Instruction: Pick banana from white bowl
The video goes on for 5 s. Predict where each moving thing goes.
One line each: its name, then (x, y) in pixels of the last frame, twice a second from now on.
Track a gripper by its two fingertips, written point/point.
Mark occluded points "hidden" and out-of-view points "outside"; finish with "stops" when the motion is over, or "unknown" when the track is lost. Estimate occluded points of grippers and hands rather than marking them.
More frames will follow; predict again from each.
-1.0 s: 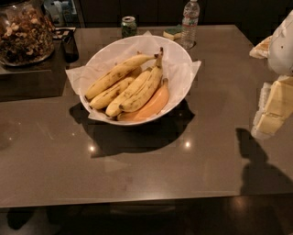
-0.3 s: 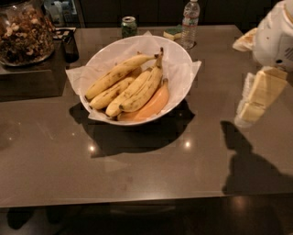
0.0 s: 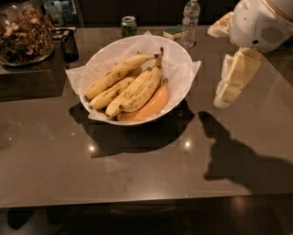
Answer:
robot gripper: (220, 105)/(209, 32) (205, 93)/(188, 19) (195, 90)/(175, 16) (165, 82)/(138, 16) (145, 78)/(116, 16) (140, 75)/(113, 16) (134, 73)/(113, 24) (130, 73)/(112, 31) (130, 78)/(111, 32) (130, 81)/(114, 37) (132, 85)/(118, 43)

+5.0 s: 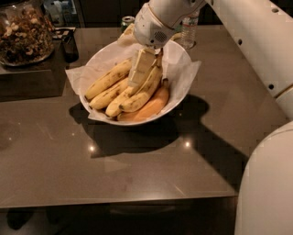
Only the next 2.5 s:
spotted yellow banana: (116, 74) (116, 74) (117, 75) (117, 76) (119, 73) (122, 59)
robot gripper: (132, 85)/(118, 43) (129, 84)/(117, 51) (127, 82)/(118, 57) (125, 79)/(118, 62) (127, 74)/(121, 60) (130, 60)/(124, 43)

